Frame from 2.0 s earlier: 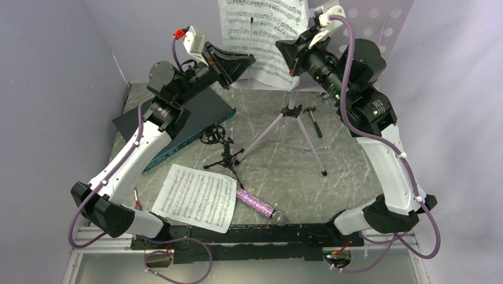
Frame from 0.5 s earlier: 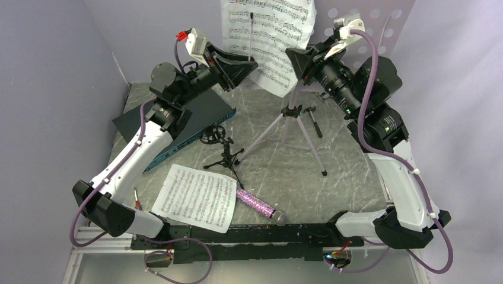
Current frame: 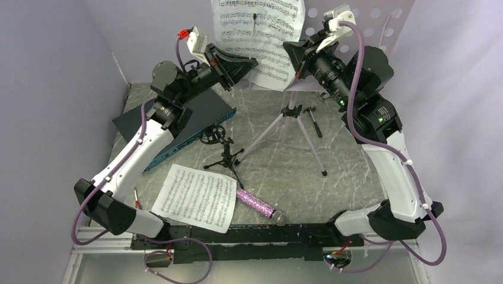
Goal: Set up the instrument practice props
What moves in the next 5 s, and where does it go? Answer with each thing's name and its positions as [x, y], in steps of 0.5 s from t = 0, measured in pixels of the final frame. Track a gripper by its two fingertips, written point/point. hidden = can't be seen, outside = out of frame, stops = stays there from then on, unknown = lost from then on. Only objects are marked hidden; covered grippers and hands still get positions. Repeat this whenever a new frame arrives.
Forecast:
robot's left gripper: [257, 61]/[257, 61] [257, 61]/[257, 61] [251, 57]/[258, 68] [234, 72]/[247, 90] [211, 128]/[227, 141] [199, 164]/[216, 170] [202, 174]/[219, 175] [203, 172]/[219, 171] [197, 167]/[209, 162] [190, 158]/[202, 158] [186, 151]/[201, 161]
robot's right gripper: [285, 42]/[285, 42] [282, 40]/[282, 40] [280, 47]/[288, 42] [291, 57]/[309, 47] [281, 97]/[299, 82] [268, 149]/[280, 132] [260, 170]/[272, 161] [248, 185]/[261, 177] [233, 190]/[246, 181] [230, 186]/[236, 181] [229, 180]/[229, 180]

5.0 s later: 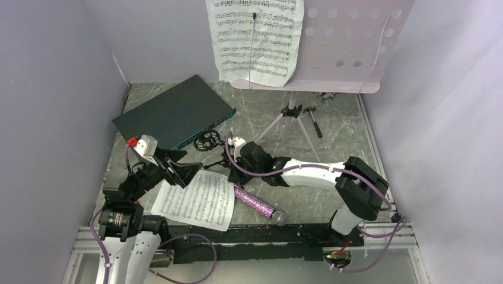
sheet music page: [196, 197] [207, 193] [212, 192] [219, 188] [224, 186] [225, 187] [229, 183] [238, 179] [249, 169] [258, 156] [263, 156]
robot's left gripper: [186, 151]/[201, 162] [190, 152]/[203, 168] [197, 151]/[206, 171] [211, 144]/[216, 165] [231, 158]/[234, 178] [237, 172]/[238, 184] [240, 177]/[240, 177] [248, 171]/[248, 171] [247, 154]/[247, 154] [250, 142]/[250, 142] [252, 144]/[252, 144]
robot's right gripper: [229, 180]/[229, 180] [234, 176]/[234, 176] [238, 177]/[238, 177] [245, 175]/[245, 175] [250, 175]/[250, 175] [250, 175]/[250, 175] [252, 165]/[255, 157] [266, 150]/[278, 137] [279, 154]/[291, 145] [271, 165]/[277, 154] [272, 156]/[273, 154]

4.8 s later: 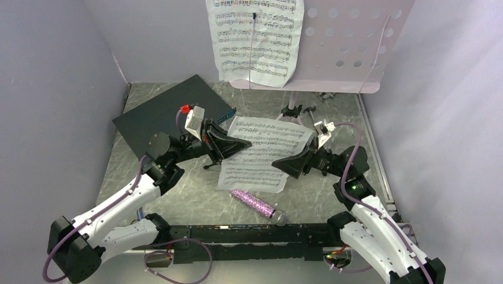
sheet music page: [263, 155] [263, 157] [263, 156] [263, 158] [257, 158] [253, 152] [250, 138] [252, 121] [255, 99] [264, 76] [275, 55]
robot's left gripper: [251, 142]/[251, 142] [251, 143]/[253, 151] [250, 154]/[251, 164] [253, 160]/[253, 160] [247, 163]/[247, 163] [245, 160]/[245, 160] [245, 151]/[245, 151] [244, 135]/[244, 135] [250, 111]/[250, 111] [259, 92]/[259, 92] [272, 70]/[272, 70]
robot's right gripper: [272, 162]/[275, 151] [273, 152]/[273, 152] [272, 155]/[272, 154] [272, 155]/[272, 153] [271, 159]/[278, 145] [276, 157]/[289, 146] [286, 135]/[304, 124] [303, 115]/[321, 104] [309, 95]/[330, 88] [338, 84]/[360, 81] [355, 71]/[381, 73]

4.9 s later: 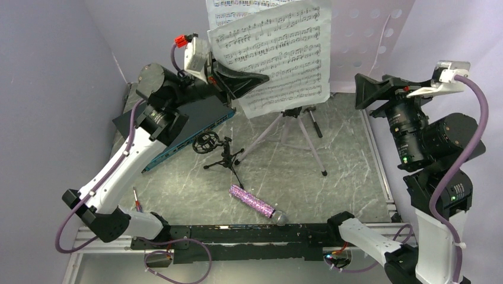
sheet music page: [274, 56] [281, 51] [282, 49] [280, 52] [279, 53] [283, 49] [289, 41] [299, 38] [303, 36] stops
robot's left gripper: [268, 76]/[268, 76] [276, 67]/[276, 67] [276, 67]/[276, 67] [274, 71]/[274, 71] [273, 72]/[273, 72] [275, 71]/[275, 71] [282, 58]/[282, 58] [297, 52]/[297, 52] [297, 48]/[297, 48] stops
robot's right gripper: [357, 73]/[382, 74] [359, 64]/[387, 67] [358, 63]/[387, 65] [343, 61]/[373, 62] [329, 63]/[360, 59] [367, 67]/[400, 70] [365, 60]/[387, 63] [367, 60]/[383, 62] [366, 58]/[380, 61] [368, 61]/[371, 62] [369, 62]/[370, 62]

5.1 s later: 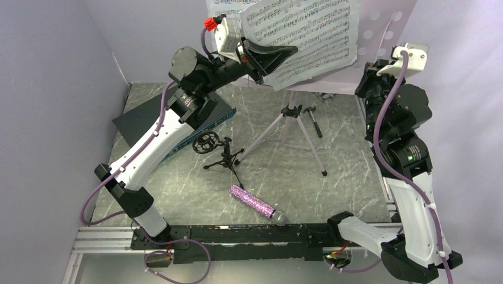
sheet music page: [303, 35] [310, 35] [316, 34] [330, 37] [339, 40] [338, 41] [337, 42] [340, 44] [346, 44] [345, 46] [326, 49]
robot's left gripper: [297, 47]/[297, 47] [301, 45]/[301, 45] [308, 44]/[308, 44] [318, 50]/[318, 50] [323, 48]/[325, 55] [319, 53]/[324, 68] [305, 54]/[308, 62] [305, 57]/[305, 57] [312, 51]/[312, 51] [313, 46]/[319, 58] [307, 53]/[314, 65]
robot's right gripper: [369, 63]/[370, 63] [367, 65]/[367, 65] [364, 67]/[365, 67] [361, 68]/[361, 68] [357, 70]/[358, 70] [356, 70]/[357, 69] [355, 69]/[356, 69] [353, 69]/[354, 69] [348, 71]/[348, 70] stops

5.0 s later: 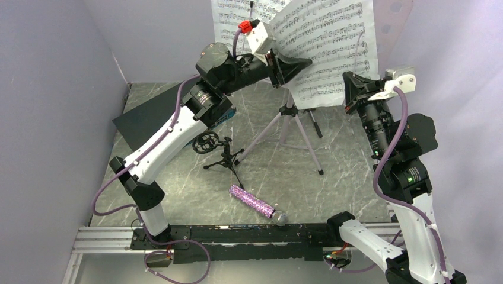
sheet music page: [326, 49] [333, 47] [340, 52] [327, 52] [332, 50] [342, 52] [335, 50] [338, 49] [359, 45] [367, 45] [367, 47]
robot's left gripper: [308, 53]/[312, 60] [315, 47]/[315, 47] [319, 42]/[326, 70] [307, 43]/[317, 70] [312, 45]/[312, 45] [320, 36]/[324, 49] [318, 35]/[326, 63] [318, 42]/[318, 42] [321, 32]/[326, 47] [321, 32]/[330, 58] [312, 36]/[323, 63]
robot's right gripper: [344, 71]/[345, 71] [342, 73]/[342, 72] [341, 73]/[342, 73] [341, 73]/[342, 72] [339, 74]/[339, 74] [337, 75]/[338, 75] stops

